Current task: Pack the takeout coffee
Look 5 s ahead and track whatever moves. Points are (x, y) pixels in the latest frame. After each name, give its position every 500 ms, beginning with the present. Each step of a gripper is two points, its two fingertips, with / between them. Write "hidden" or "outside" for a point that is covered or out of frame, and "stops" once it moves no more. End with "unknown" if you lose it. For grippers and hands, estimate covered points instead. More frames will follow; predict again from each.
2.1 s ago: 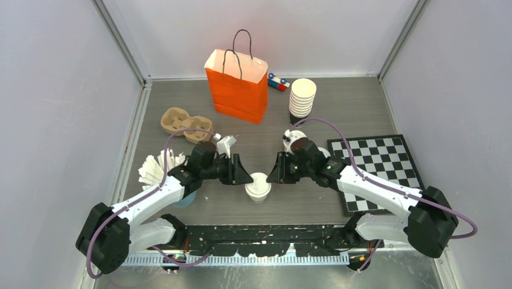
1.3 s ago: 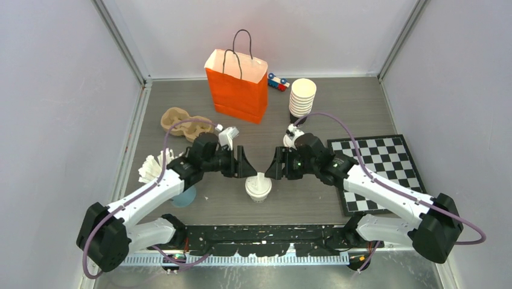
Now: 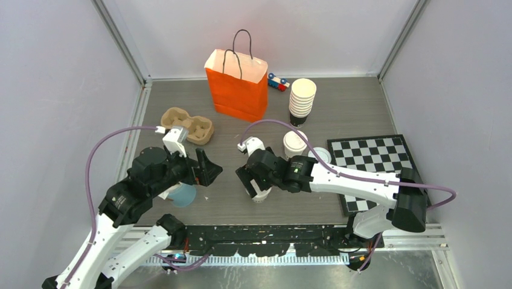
white lidded coffee cup: (258, 187) (258, 187) (258, 187) (279, 183) (300, 179) (314, 176) stops
robot's left gripper: (200, 163)/(222, 167) (201, 164)/(223, 168) (201, 166)/(223, 169) (202, 166)/(223, 170) (202, 166)/(224, 170) (203, 166)/(225, 170) (204, 167)/(226, 171) (204, 161)/(227, 166) (205, 141)/(230, 144) (192, 104)/(211, 95) (198, 85)/(210, 72)
robot's right gripper: (248, 187)/(266, 172) (249, 187)/(268, 173) (248, 189)/(266, 175) (250, 188)/(267, 176) (285, 177)/(305, 170) (306, 171)/(327, 170) (305, 168)/(329, 166) (307, 153)/(334, 152) (324, 139)/(352, 140) (305, 135)/(327, 135) (304, 135)/(326, 137)

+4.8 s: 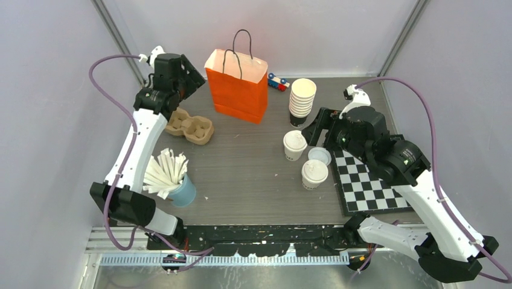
orange paper bag: (238, 86) (238, 86) (238, 86) (239, 86) (240, 86) (245, 100) (252, 118) (250, 126) (249, 129) (250, 131) (261, 138)
robot's left gripper: (186, 90)/(201, 77) (223, 83)/(232, 71) (238, 74)/(246, 62) (237, 65)/(246, 54) (243, 55)/(244, 54) (253, 67)/(253, 66) (256, 94)/(256, 94) (256, 113)/(256, 113) (254, 119)/(254, 119) (251, 118)/(252, 118) (241, 124)/(243, 124)
robot's right gripper: (303, 131)/(325, 133) (303, 139)/(326, 140) (305, 141)/(328, 141) (306, 142)/(329, 140) (306, 141)/(330, 140) (299, 129)/(323, 128) (295, 118)/(320, 116) (281, 108)/(305, 105) (259, 110)/(275, 105) (265, 109)/(267, 108) (277, 121)/(278, 121)

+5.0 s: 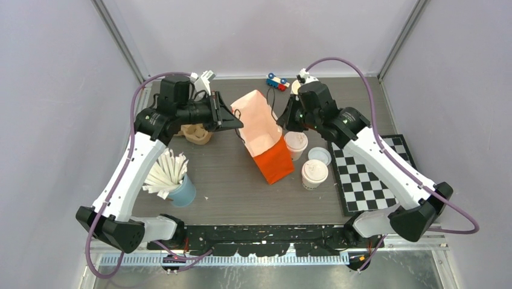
orange paper bag: (262, 138) (251, 145) stops
robot's left gripper: (241, 125)/(243, 124) (226, 129)/(230, 127) (215, 132)/(227, 125) (216, 123)/(230, 114) (218, 111)/(235, 102) (225, 115)/(241, 109) (218, 124)/(218, 124) (211, 136)/(212, 136) (214, 144)/(215, 143) (226, 148)/(226, 148) (228, 138)/(228, 138)
robot's right gripper: (277, 123)/(278, 123) (268, 136)/(269, 137) (264, 120)/(280, 123) (257, 112)/(274, 113) (264, 112)/(276, 112) (266, 113)/(272, 112) (283, 122)/(283, 122) (287, 128)/(287, 128) (284, 127)/(284, 127) (283, 129)/(283, 129) (281, 130)/(281, 130)

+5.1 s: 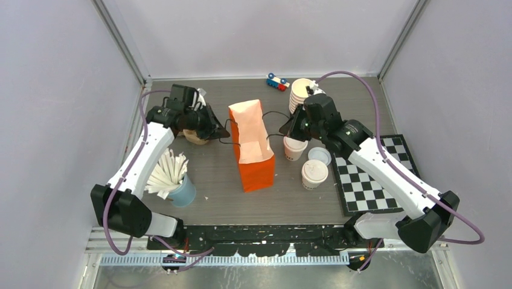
robot's left gripper: (228, 135)/(229, 135) (224, 131)/(225, 131) (216, 126)/(225, 121) (189, 105)/(212, 91) (175, 114)/(190, 99) (180, 118)/(190, 107) (177, 123)/(184, 113) (180, 125)/(186, 116) (181, 127)/(187, 119) stops
robot's right gripper: (281, 131)/(281, 131) (282, 129)/(282, 130) (279, 127)/(287, 130) (274, 124)/(293, 127) (285, 125)/(304, 127) (293, 126)/(313, 126) (295, 124)/(316, 125) stops

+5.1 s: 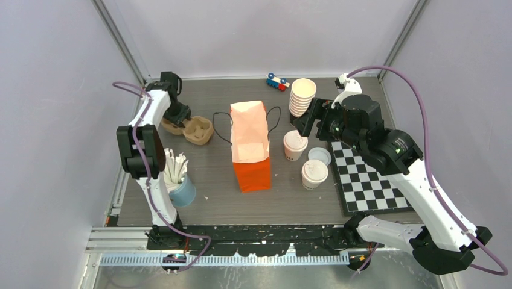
brown cardboard cup carrier: (187, 125) (186, 121) (186, 122) (186, 125) (186, 125) (186, 125) (186, 125) (186, 125) (186, 124) (186, 121) (181, 109)
robot's left gripper: (183, 126)/(187, 120) (180, 120)/(185, 115) (182, 123)/(186, 117) (182, 124)/(187, 118) (183, 126)/(188, 119) (183, 126)/(188, 119) (183, 125)/(188, 119) (183, 125)/(188, 118) (183, 123)/(188, 118) (183, 121)/(187, 116) (177, 112)/(182, 107)

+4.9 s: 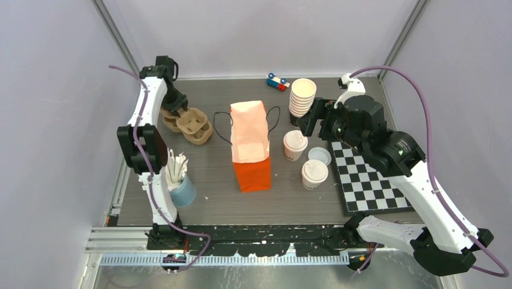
brown cardboard cup carrier: (182, 115) (178, 92) (207, 67) (250, 88) (249, 109) (251, 116) (250, 124) (251, 126) (254, 125) (257, 125) (258, 122)
robot's left gripper: (179, 116)/(184, 111) (175, 94)/(181, 89) (203, 69)/(209, 65) (246, 90)/(253, 86) (245, 112)/(251, 108) (247, 117)/(253, 114) (245, 125)/(252, 123) (251, 132)/(258, 129) (253, 127)/(260, 124) (254, 125)/(261, 123) (254, 122)/(261, 119)
robot's right gripper: (298, 121)/(321, 122) (298, 122)/(320, 124) (303, 125)/(325, 128) (299, 121)/(319, 126) (278, 110)/(291, 115) (276, 112)/(278, 113) (277, 113)/(278, 113) (277, 116)/(278, 116) stops

